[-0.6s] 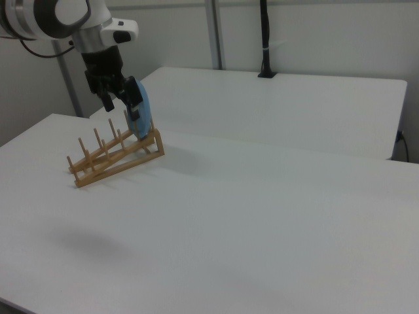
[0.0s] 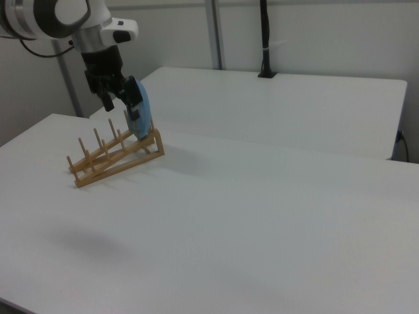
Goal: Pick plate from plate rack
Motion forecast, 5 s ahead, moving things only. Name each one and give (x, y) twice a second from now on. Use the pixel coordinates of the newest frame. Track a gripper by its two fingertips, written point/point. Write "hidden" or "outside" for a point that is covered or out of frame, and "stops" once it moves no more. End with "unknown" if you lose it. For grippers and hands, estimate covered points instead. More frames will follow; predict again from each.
blue plate: (138, 109) (138, 109) (138, 109) (138, 109) (138, 109) (138, 109) (138, 105) (138, 96) (137, 87) (130, 89) (114, 109)
wooden plate rack: (117, 154) (117, 154) (117, 154) (117, 154) (117, 154) (117, 154) (117, 152) (117, 149) (116, 145) stops
gripper: (134, 118)/(111, 110) (134, 118)/(111, 110) (133, 120)/(109, 113) (136, 120)/(108, 116) (154, 109)/(127, 107) (155, 94)/(131, 89) (154, 100)/(133, 95) (154, 100)/(138, 96) (147, 98)/(144, 97) (143, 72)/(141, 71) (129, 95)/(127, 94)

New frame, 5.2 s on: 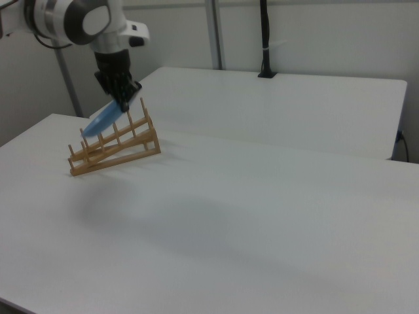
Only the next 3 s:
blue plate: (108, 116) (120, 154) (131, 191) (141, 224) stops
gripper: (125, 110)/(123, 109) (147, 173)/(144, 172) (168, 223)/(165, 222) (171, 237)/(164, 233) (180, 189)/(152, 173) (130, 131)/(107, 118) (132, 116)/(110, 105)

